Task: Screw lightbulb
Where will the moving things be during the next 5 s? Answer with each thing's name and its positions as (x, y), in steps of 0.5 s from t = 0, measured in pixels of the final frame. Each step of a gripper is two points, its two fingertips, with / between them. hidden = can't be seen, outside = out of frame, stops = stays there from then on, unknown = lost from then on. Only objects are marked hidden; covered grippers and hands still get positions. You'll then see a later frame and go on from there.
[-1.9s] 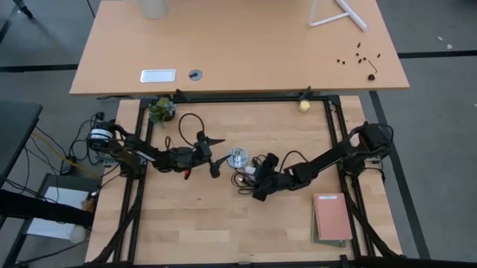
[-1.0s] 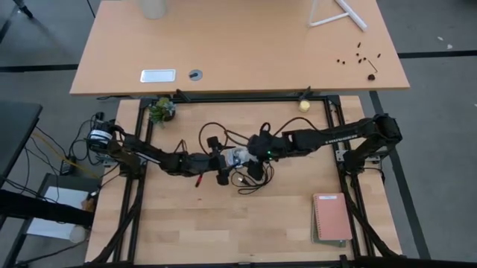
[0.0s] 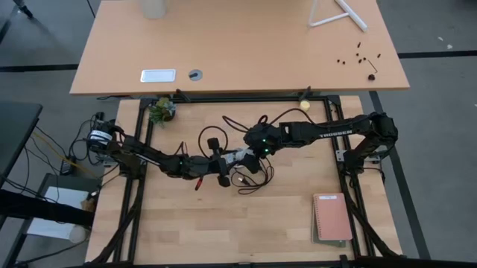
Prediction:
robot's right gripper: (239, 164)/(244, 155) (236, 160)/(241, 152) (236, 159)/(240, 150) (238, 164)/(237, 146) (246, 168)/(238, 152) (246, 167)/(237, 152) (246, 166)/(238, 154) (245, 163)/(240, 150) (245, 155)/(243, 142) (239, 156)/(237, 143) (241, 152)/(240, 140)

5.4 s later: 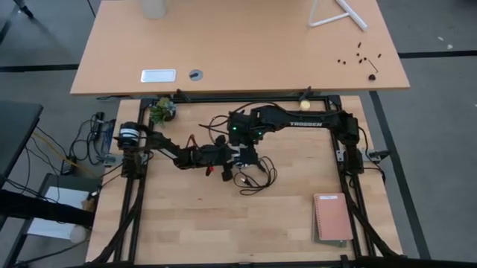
white lightbulb: (239, 149) (241, 150) (244, 151) (247, 152) (249, 153) hidden hidden (250, 152) stops
round silver lamp socket with black cord: (241, 157) (243, 158) (244, 158) (249, 159) stops
robot's left gripper: (241, 153)/(243, 160) (243, 154)/(244, 160) (244, 152)/(247, 161) (249, 150)/(252, 160) stops
robot's right gripper: (241, 154)/(241, 142) (249, 159)/(247, 146) (249, 159)/(248, 147) (250, 159)/(249, 147) (249, 161)/(249, 148) (249, 160)/(251, 148) (244, 157)/(253, 149) (241, 157)/(253, 149) (242, 158)/(253, 144) (250, 161)/(246, 143) (252, 159)/(246, 145)

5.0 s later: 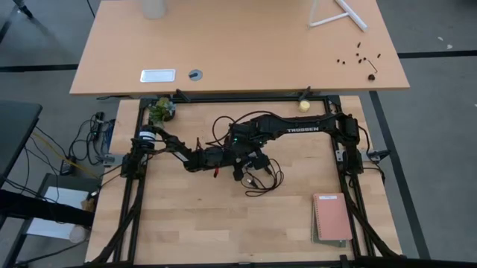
white lightbulb: (251, 153) hidden hidden hidden hidden hidden (241, 141) (244, 143) stops
round silver lamp socket with black cord: (252, 159) (252, 159) (252, 159) (251, 158) (251, 157) (250, 155) (247, 153) (244, 153) (241, 155) stops
robot's left gripper: (251, 150)/(254, 158) (251, 149)/(254, 157) (251, 149)/(254, 157) (251, 148)/(254, 156) (250, 148)/(253, 156) (250, 147)/(253, 155) (249, 146)/(252, 155) (241, 140)/(245, 149) (239, 143)/(244, 153) (237, 135)/(243, 145) (239, 140)/(244, 151)
robot's right gripper: (252, 159)/(246, 145) (249, 158)/(249, 146) (246, 158)/(254, 149) (244, 156)/(253, 143) (241, 157)/(245, 142) (241, 152)/(244, 145) (250, 144)/(252, 139) (259, 145)/(260, 140) (258, 145)/(259, 140) (252, 154)/(253, 149) (247, 153)/(248, 148)

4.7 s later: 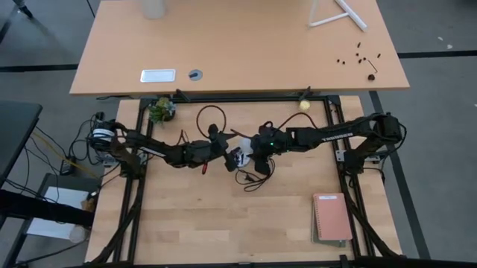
white lightbulb: (245, 146) (244, 143) (242, 143) (242, 145) (241, 144) (244, 144) (249, 149) (250, 148) (249, 148) (252, 145) (260, 142)
robot's left gripper: (239, 134)/(245, 144) (241, 140)/(246, 151) (245, 138)/(250, 149) (247, 140)/(250, 149) (246, 138)/(249, 147) (246, 143)/(248, 152) (249, 147)/(249, 156) (248, 147)/(247, 155) (247, 148)/(247, 156) (245, 147)/(245, 155) (241, 140)/(242, 150)
robot's right gripper: (247, 156)/(247, 151) (247, 152)/(247, 147) (241, 152)/(241, 147) (240, 158)/(240, 150) (254, 157)/(255, 144) (260, 153)/(259, 139) (263, 158)/(259, 141) (257, 157)/(251, 139) (249, 156)/(245, 141) (250, 155)/(247, 141) (260, 148)/(261, 134)

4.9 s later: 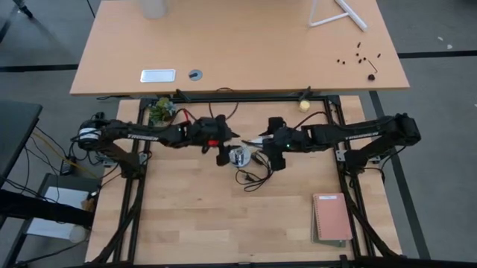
white lightbulb: (261, 141) (254, 146) (253, 144) (257, 136) (248, 144) (240, 145) (241, 145) (241, 145) (242, 145) (242, 146) hidden
robot's left gripper: (240, 137)/(241, 146) (245, 140)/(247, 149) (246, 142)/(247, 151) (238, 143)/(241, 153) (224, 150)/(228, 159) (233, 149)/(236, 158) (240, 148)/(243, 156) stops
robot's right gripper: (260, 150)/(259, 135) (255, 154)/(257, 141) (248, 149)/(252, 137) (252, 143)/(256, 130) (244, 156)/(244, 142) (241, 154)/(239, 141) (241, 153)/(239, 141) (240, 154)/(238, 141) (240, 155)/(238, 143) (239, 153)/(241, 141) (236, 150)/(244, 140)

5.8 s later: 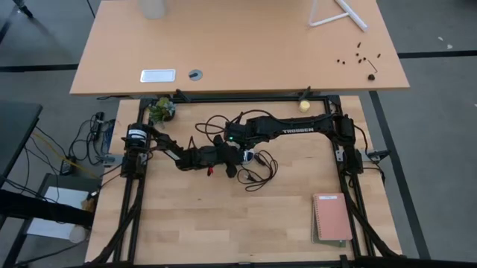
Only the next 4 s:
robot's right gripper: (233, 154)/(243, 140) (235, 154)/(243, 138) (239, 149)/(241, 131) (249, 151)/(246, 133) (250, 152)/(247, 134) (250, 150)/(246, 132) (249, 152)/(244, 135) stops

